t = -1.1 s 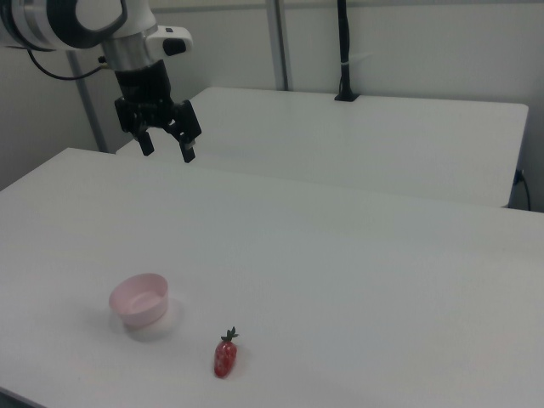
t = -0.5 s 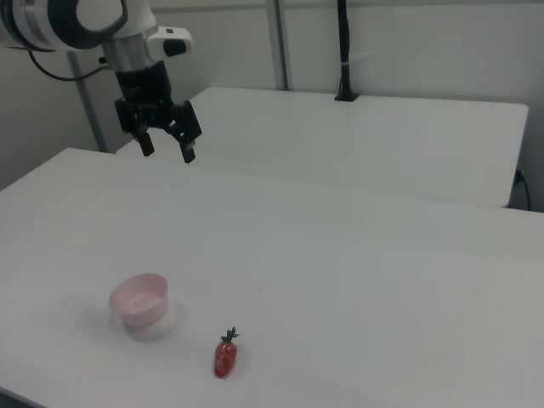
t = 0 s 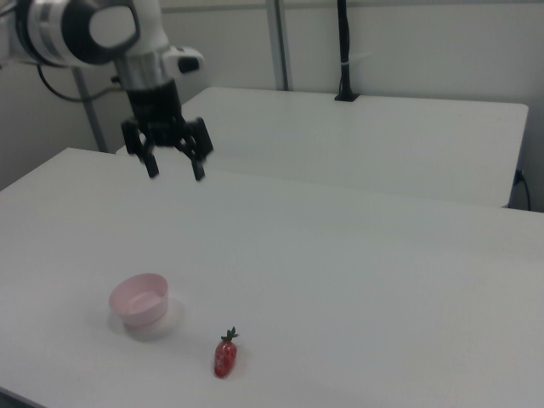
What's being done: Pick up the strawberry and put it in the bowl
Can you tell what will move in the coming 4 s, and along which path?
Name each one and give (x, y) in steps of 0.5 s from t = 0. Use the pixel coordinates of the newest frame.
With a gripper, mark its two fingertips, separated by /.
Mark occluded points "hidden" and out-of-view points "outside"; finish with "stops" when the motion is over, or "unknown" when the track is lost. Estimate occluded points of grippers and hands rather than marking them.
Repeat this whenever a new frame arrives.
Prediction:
red strawberry: (225, 355) (225, 355) (222, 351) (198, 320) (175, 289) (158, 289) (144, 298) stops
black robot gripper: (155, 176)/(200, 178) (180, 262)/(225, 268) (199, 332)/(243, 341) (182, 312)/(214, 319) (165, 291)/(185, 297) (146, 276)/(171, 283) (127, 261)/(160, 273) (132, 213)/(167, 226) (145, 155)/(179, 169)

